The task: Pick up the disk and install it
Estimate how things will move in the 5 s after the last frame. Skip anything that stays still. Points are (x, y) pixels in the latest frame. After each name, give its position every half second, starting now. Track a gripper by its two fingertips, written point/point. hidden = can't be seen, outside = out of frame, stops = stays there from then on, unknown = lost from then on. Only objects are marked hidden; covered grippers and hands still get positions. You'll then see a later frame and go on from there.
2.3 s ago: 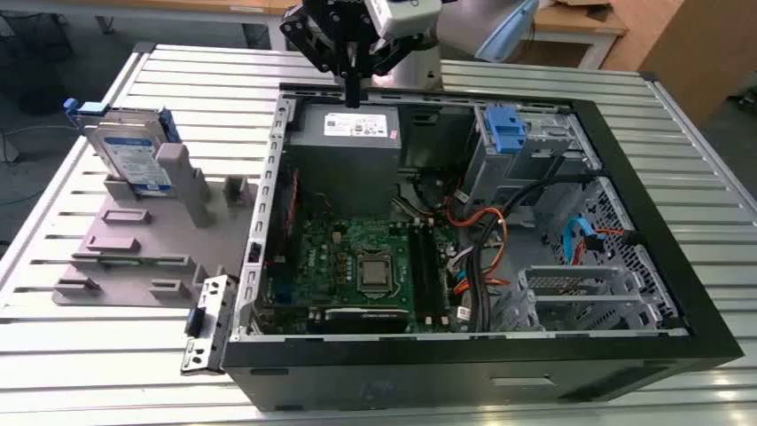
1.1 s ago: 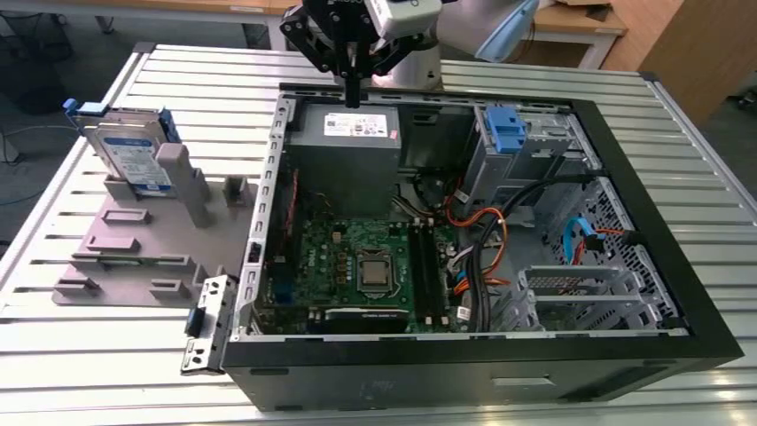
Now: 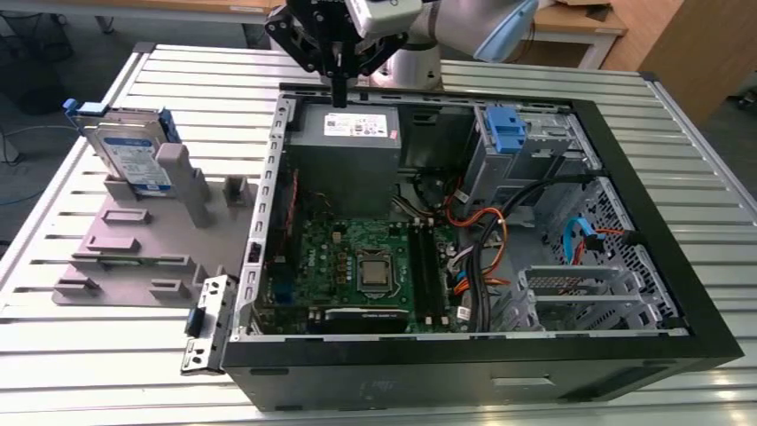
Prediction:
gripper: (346, 104)/(345, 104) (339, 104)/(338, 104) (332, 104)/(331, 104) (332, 104)/(331, 104) (330, 104)/(329, 104) (323, 104)/(322, 104) (315, 104)/(314, 104) (309, 104)/(309, 104) (306, 104)/(306, 104) stops

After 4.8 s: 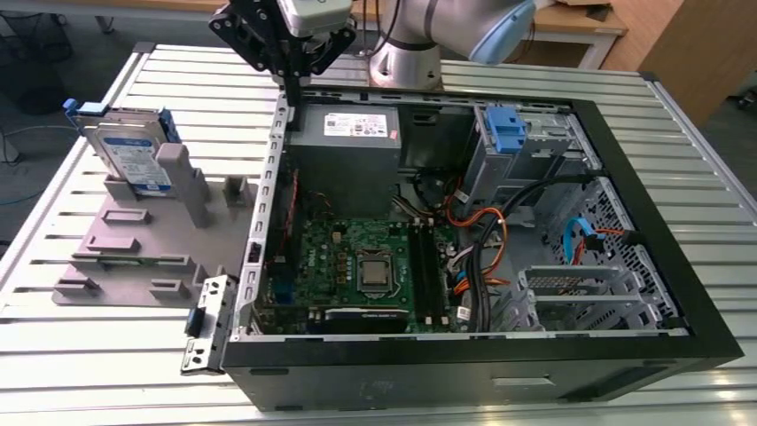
gripper: (302, 104)/(301, 104) (298, 104)/(297, 104) (293, 104)/(293, 104) (289, 104)/(288, 104) (285, 104)/(285, 104) (281, 104)/(280, 104) (272, 105)/(272, 105) (262, 105)/(262, 105) (253, 105)/(252, 105) (243, 106)/(242, 106) (234, 106)/(233, 106)

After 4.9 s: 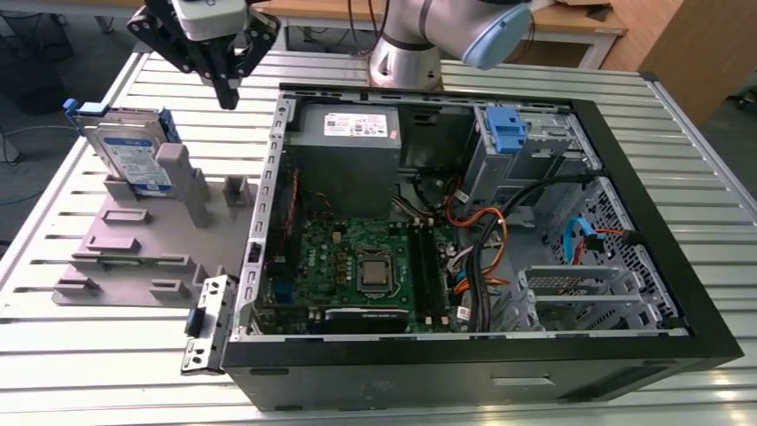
gripper: (236, 106)/(235, 106) (230, 106)/(229, 106) (230, 106)/(229, 106) (228, 106)/(227, 106) (227, 106)/(227, 106) (222, 107)/(221, 107) (208, 108)/(207, 108) (192, 108)/(191, 108) (180, 107)/(179, 107) (169, 106)/(168, 106) (158, 105)/(158, 105)

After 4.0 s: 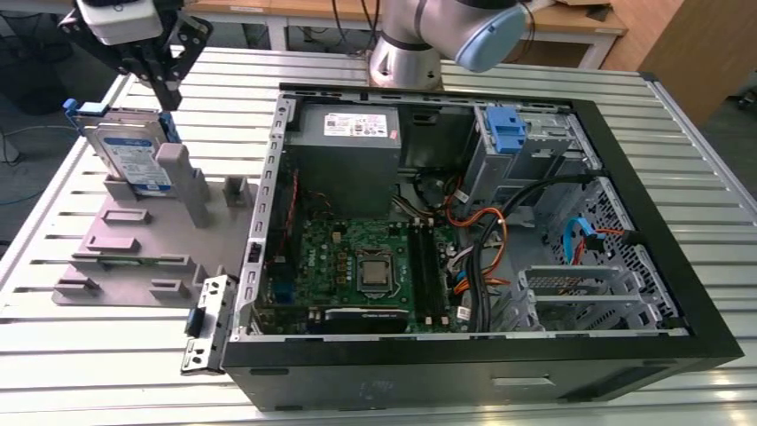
gripper: (180, 107)/(179, 107) (169, 106)/(168, 106) (158, 105)/(158, 105) (151, 104)/(150, 104) (140, 104)/(140, 104) (130, 103)/(129, 103) (124, 103)/(123, 103) (121, 104)/(121, 104) stops

